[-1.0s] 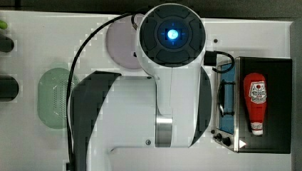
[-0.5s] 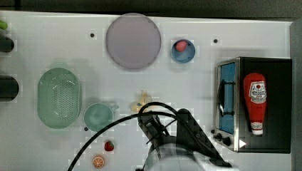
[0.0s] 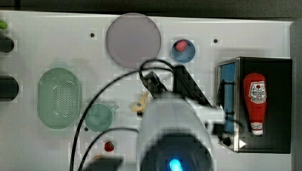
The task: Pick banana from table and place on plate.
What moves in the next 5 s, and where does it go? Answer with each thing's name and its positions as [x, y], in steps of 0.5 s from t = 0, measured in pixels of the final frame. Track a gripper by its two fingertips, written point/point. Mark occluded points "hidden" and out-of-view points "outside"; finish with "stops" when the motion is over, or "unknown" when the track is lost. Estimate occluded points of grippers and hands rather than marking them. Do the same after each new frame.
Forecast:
gripper: [174, 109]/[155, 82] [160, 110]/[147, 91] [156, 108]/[143, 91] [156, 115]/[144, 100] [143, 112]/[135, 103] [143, 105]/[138, 100] [149, 109]/[144, 103] [148, 93]/[142, 85] [140, 60]/[134, 53] [140, 51]/[135, 45] [139, 46]/[134, 40]

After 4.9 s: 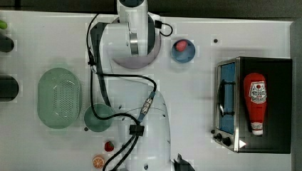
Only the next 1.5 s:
gripper: [139, 46]/[135, 41] [138, 44]/[129, 33] [135, 41]/[121, 25] [142, 44]/[126, 25]

